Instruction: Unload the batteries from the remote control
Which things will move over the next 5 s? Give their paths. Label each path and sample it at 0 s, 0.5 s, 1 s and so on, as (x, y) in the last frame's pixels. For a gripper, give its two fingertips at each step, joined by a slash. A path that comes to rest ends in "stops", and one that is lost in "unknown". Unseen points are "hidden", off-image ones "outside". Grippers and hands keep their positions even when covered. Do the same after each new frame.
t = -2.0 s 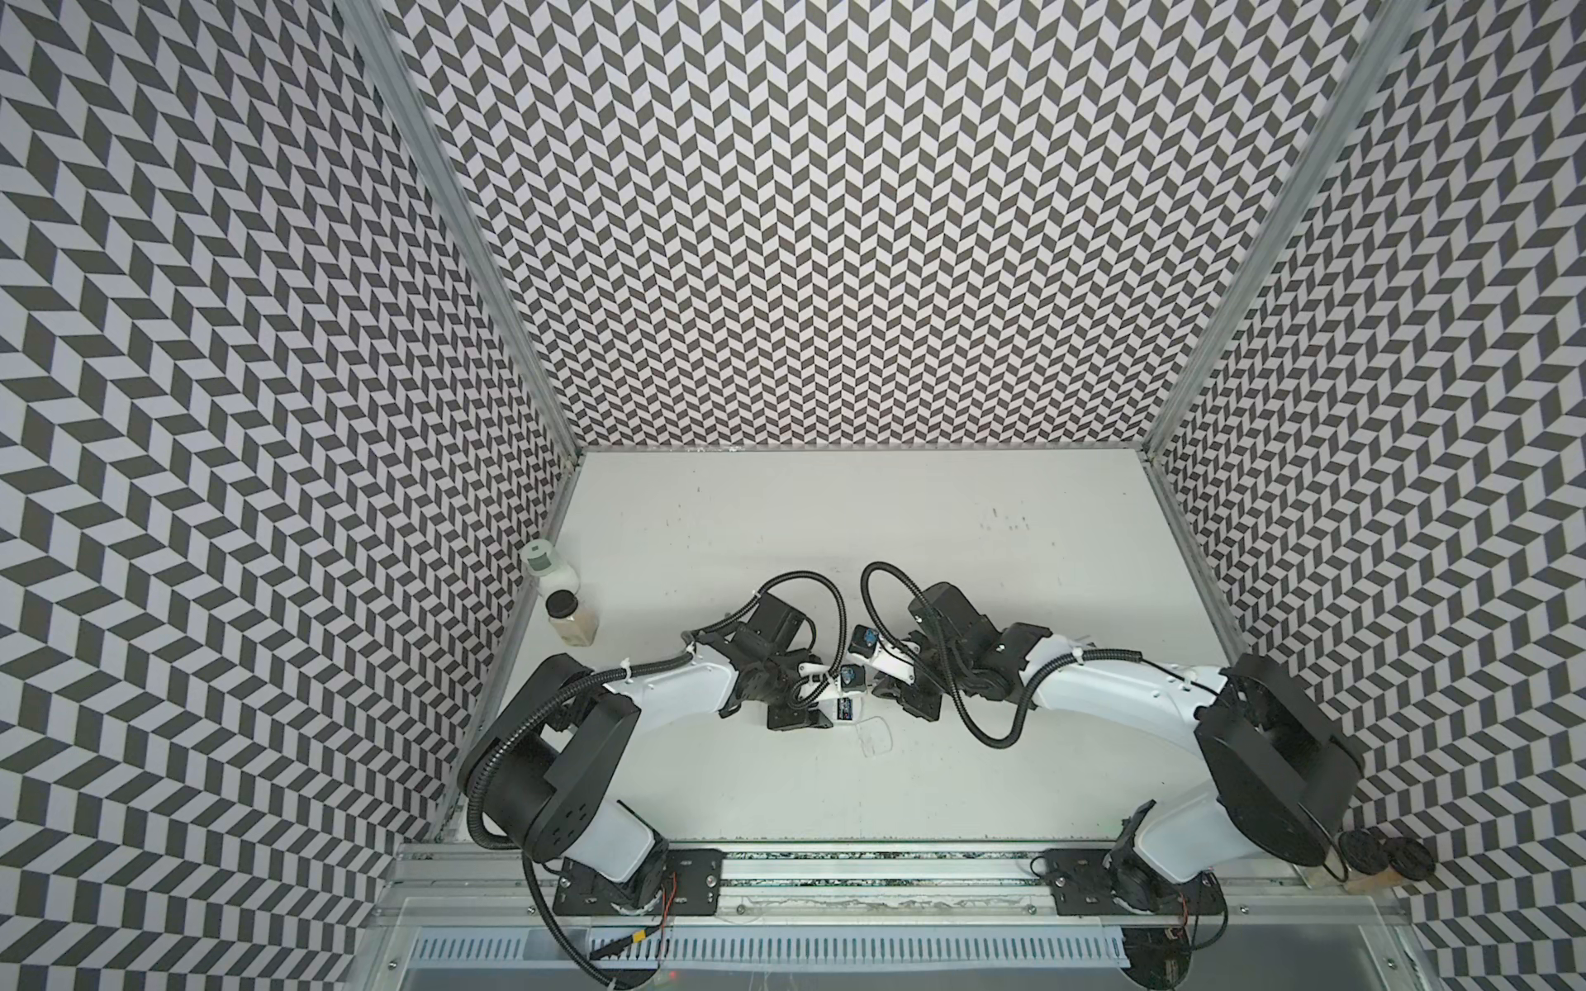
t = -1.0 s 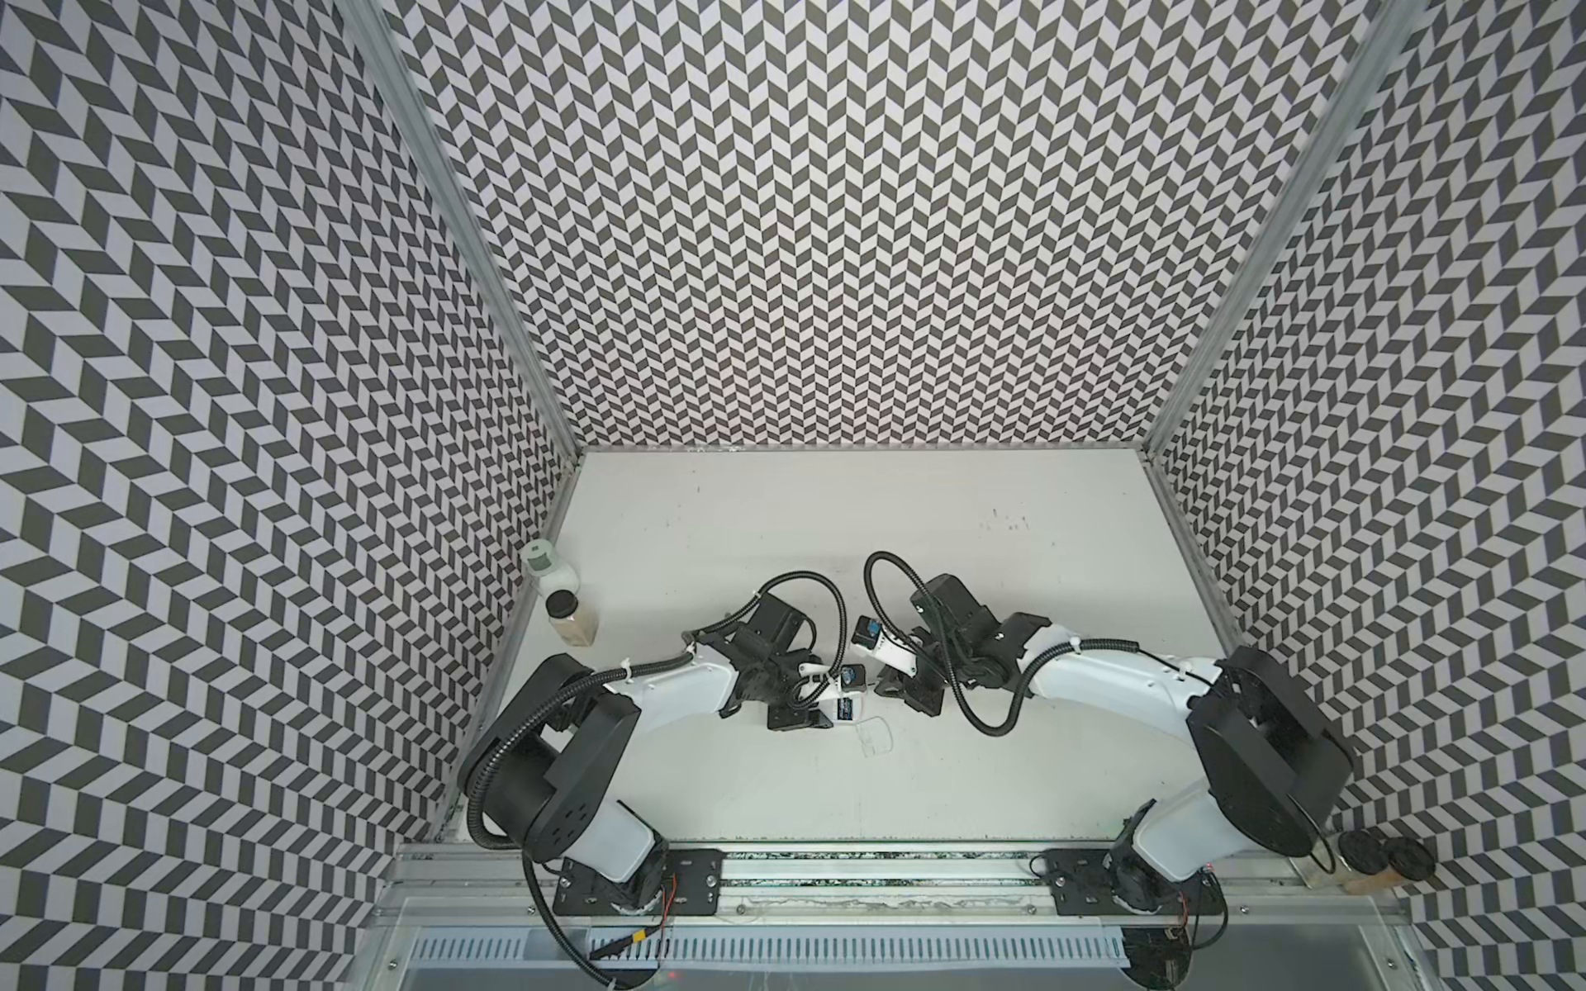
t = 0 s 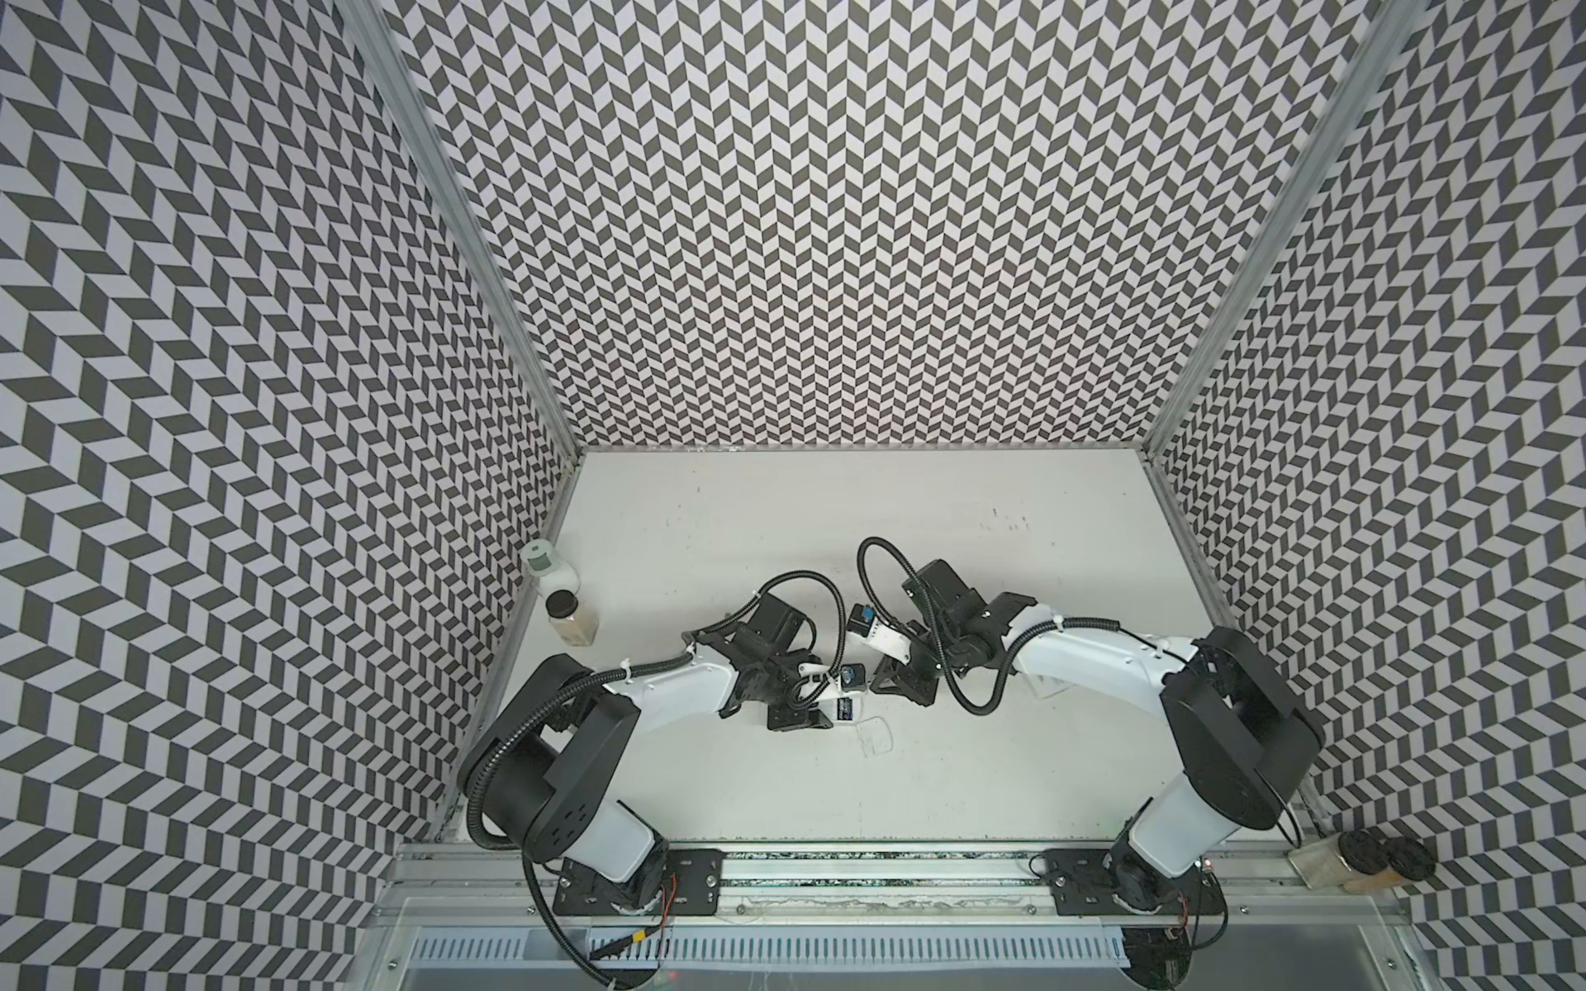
thin screwdriver: (882, 684) (884, 693) (891, 675) (887, 679) (887, 679) (890, 681) (890, 681) (888, 683) (890, 676) (912, 653) (916, 655)
robot's left gripper: (828, 689)/(829, 722) (829, 690)/(829, 723) (829, 690)/(829, 723) (830, 690)/(829, 723) (830, 690)/(830, 724) (830, 690)/(830, 724) (830, 690)/(830, 724) (831, 691)/(830, 724) (831, 689)/(831, 728) (833, 694)/(833, 727) (856, 673)/(858, 705)
robot's right gripper: (872, 691)/(874, 682) (874, 702)/(876, 694) (882, 678)/(885, 670) (878, 685)/(881, 677) (877, 685)/(879, 677) (879, 688)/(881, 680) (879, 688)/(882, 680) (875, 690)/(878, 683) (882, 678)/(885, 671) (904, 660)/(908, 653) (903, 658)/(908, 651)

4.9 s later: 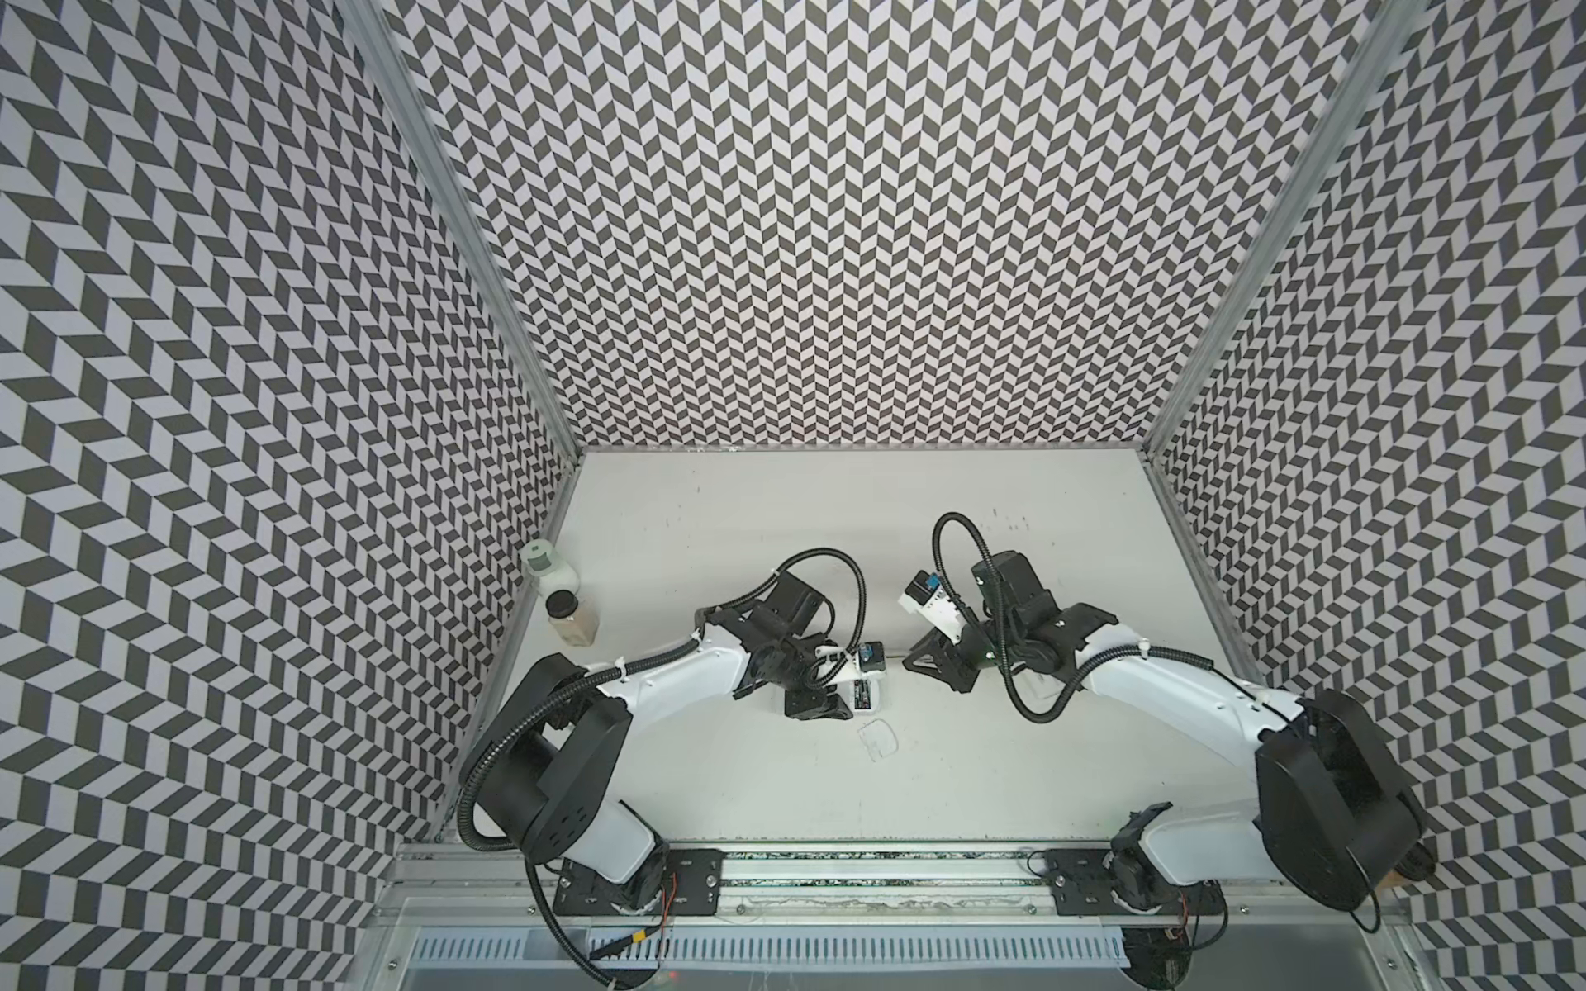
white remote control: (833, 701) (846, 691) (855, 693) (859, 685) (858, 693) (863, 691) (861, 687) (851, 652) (846, 624) (836, 609) (765, 627)
thin screwdriver: (914, 659) (920, 645) (919, 641) (917, 638) (919, 639) (919, 639) (921, 641) (924, 643) (924, 633) (921, 615) (894, 585)
small black battery: (865, 694) (882, 678) (891, 679) hidden hidden hidden hidden hidden hidden hidden (835, 607)
robot's left gripper: (847, 679)/(848, 712) (862, 681)/(868, 709) (874, 682)/(885, 697) (869, 668)/(884, 681) (871, 682)/(888, 693) (871, 675)/(889, 684) (878, 674)/(892, 675) (862, 645)/(876, 637) (865, 642)/(873, 624) (837, 579)/(851, 573) (753, 586)/(778, 590)
robot's right gripper: (905, 664)/(909, 658) (910, 651)/(916, 647) (912, 653)/(917, 649) (908, 643)/(913, 639) (910, 646)/(915, 642) (911, 648)/(916, 644) (911, 648)/(917, 644) (914, 650)/(920, 646) (913, 645)/(919, 641) (914, 612)/(921, 609) (883, 562)/(889, 560)

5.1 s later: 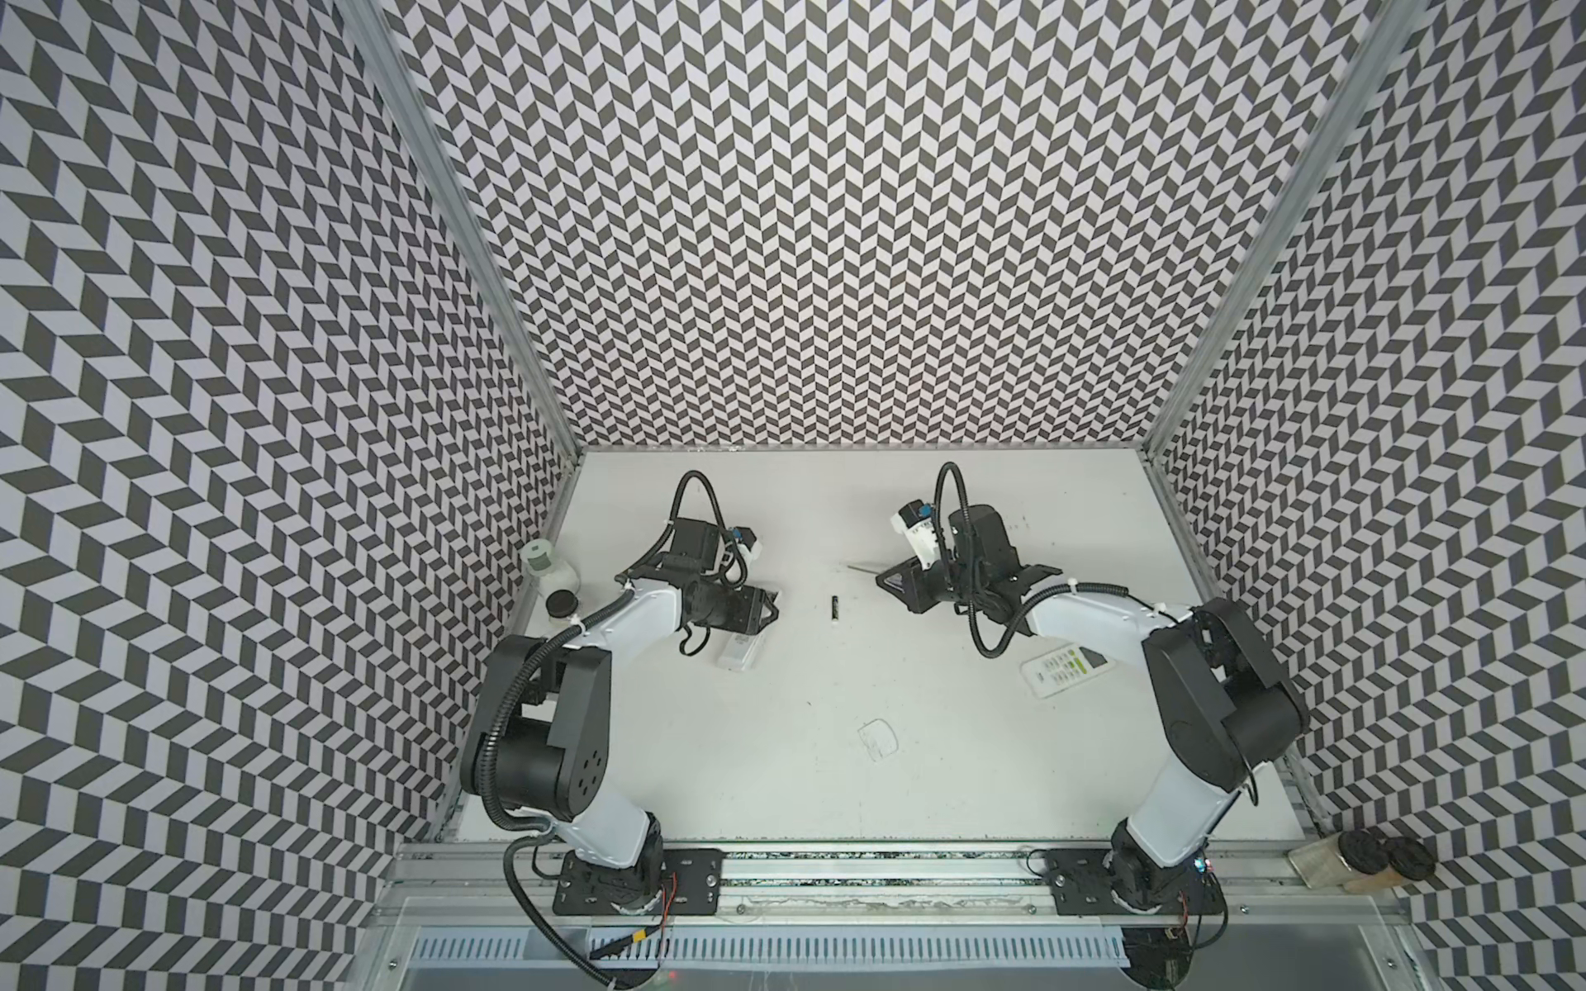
white remote control: (746, 632) (760, 648) (763, 652) (760, 650) (755, 652) (753, 654) (753, 654) (748, 654) (755, 659) (760, 676) (757, 674)
thin screwdriver: (887, 577) (856, 610) (850, 633) (817, 622) (778, 628) (793, 617) (798, 632) (781, 652) (802, 661) (795, 666) (783, 666)
small black battery: hidden hidden (783, 622) (757, 620) (729, 646) (719, 664) (719, 664) (714, 664) (719, 664) hidden hidden
robot's left gripper: (748, 609)/(773, 614) (760, 627)/(791, 638) (727, 580)/(775, 593) (682, 545)/(732, 556) (699, 539)/(726, 582) (699, 601)/(701, 655) (712, 643)/(712, 695) (715, 642)/(716, 685) (732, 654)/(730, 685) (740, 664)/(736, 703) (736, 662)/(732, 703)
robot's right gripper: (876, 580)/(882, 577) (842, 614)/(847, 609) (842, 639)/(848, 634) (815, 624)/(820, 620) (751, 629)/(755, 623) (784, 625)/(788, 617) (778, 638)/(778, 627) (771, 667)/(768, 657) (806, 666)/(804, 656) (783, 675)/(780, 665) (780, 674)/(776, 665)

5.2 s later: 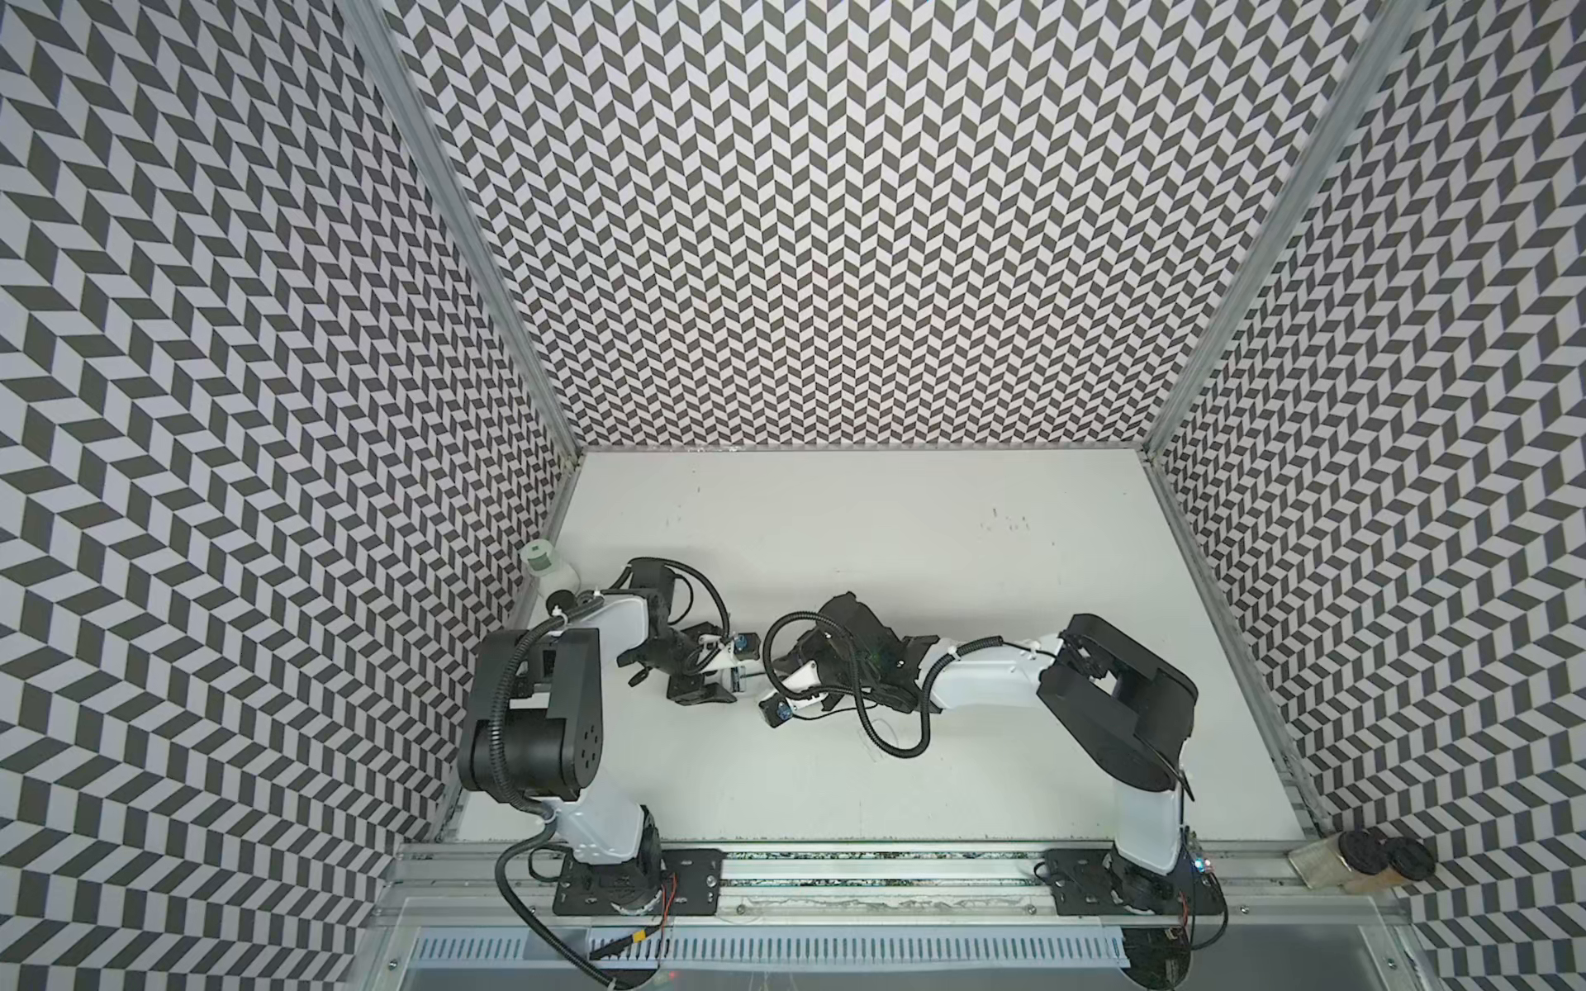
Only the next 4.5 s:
white remote control: (756, 674) (756, 674) (753, 671) (766, 679) (769, 685) (771, 685) (773, 686) (776, 690) stops
thin screwdriver: (778, 666) (771, 669) (766, 664) (773, 669) (779, 680) (788, 686) (790, 678) (790, 673) (802, 670) (833, 672)
robot's left gripper: (735, 664)/(732, 700) (736, 665)/(732, 697) (736, 665)/(732, 696) (749, 671)/(743, 701) (751, 671)/(745, 702) (754, 660)/(745, 704) (753, 650)/(745, 692) (748, 654)/(743, 686) (745, 655)/(743, 673) (730, 625)/(729, 656)
robot's right gripper: (778, 674)/(773, 665) (773, 674)/(768, 666) (771, 671)/(766, 664) (781, 680)/(774, 673) (783, 688)/(779, 679) (787, 690)/(785, 680) (789, 684)/(787, 673) (785, 677)/(784, 666) (793, 678)/(791, 668) (827, 676)/(828, 664)

